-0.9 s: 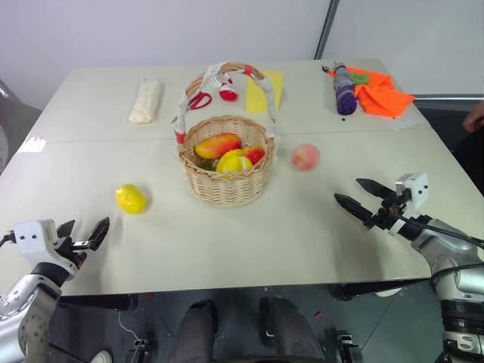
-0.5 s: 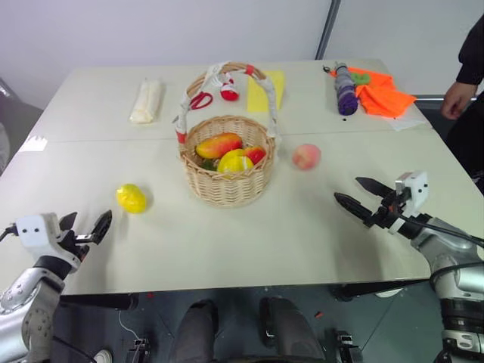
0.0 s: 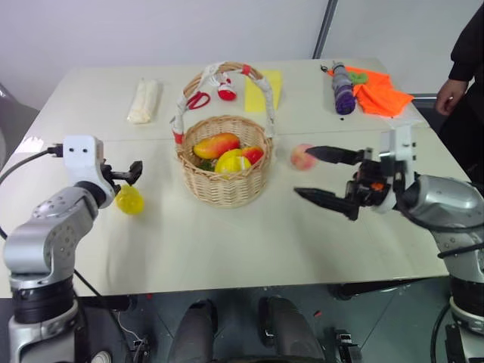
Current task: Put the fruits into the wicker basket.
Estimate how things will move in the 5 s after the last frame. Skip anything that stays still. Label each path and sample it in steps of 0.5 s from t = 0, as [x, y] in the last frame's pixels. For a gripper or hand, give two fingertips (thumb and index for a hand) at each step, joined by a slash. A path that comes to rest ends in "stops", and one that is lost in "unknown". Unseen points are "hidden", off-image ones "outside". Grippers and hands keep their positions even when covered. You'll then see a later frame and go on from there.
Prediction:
yellow lemon: [131, 199] [131, 199] [155, 180] [179, 161] [213, 138] [201, 155] [200, 158] [199, 158] [197, 159] [202, 156] [196, 155]
pink peach: [306, 157] [306, 157] [306, 157] [306, 157] [306, 157] [306, 157] [307, 155] [300, 155] [265, 161] [220, 150] [202, 161]
left gripper: [104, 160]/[140, 162] [115, 189]/[148, 188] [138, 172]/[171, 176] [161, 154]/[193, 165] [196, 132]/[226, 148] [210, 139]/[238, 163] [204, 159]/[228, 186] [193, 166]/[217, 193] [164, 164]/[190, 186] [161, 160]/[190, 181] [170, 155]/[198, 178]
right gripper: [294, 189]/[305, 150] [268, 206]/[275, 161] [271, 202]/[278, 159] [273, 198]/[281, 158] [275, 193]/[285, 156] [287, 167]/[309, 147] [294, 159]/[317, 147] [293, 159]/[309, 149] [259, 172]/[271, 148] [211, 148]/[237, 121] [256, 144]/[282, 121]
human hand: [443, 108]/[443, 114] [452, 117]/[448, 121] outside outside outside outside outside outside outside outside outside

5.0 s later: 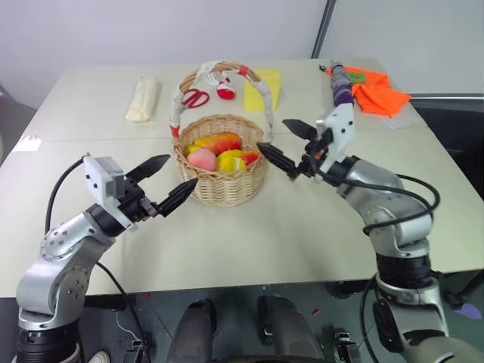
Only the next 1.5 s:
yellow lemon: [196, 155] [203, 154] [331, 105] [337, 121]
pink peach: [202, 161] [210, 159] [327, 107] [337, 123]
wicker fruit basket: [227, 147] [231, 144] [357, 104] [365, 119]
left gripper: [170, 155]/[198, 178] [171, 157]/[199, 180] [183, 157]/[209, 181] [189, 157]/[216, 181]
right gripper: [256, 144]/[282, 121] [271, 116]/[282, 115] [405, 102]/[412, 95] [404, 104]/[411, 98]

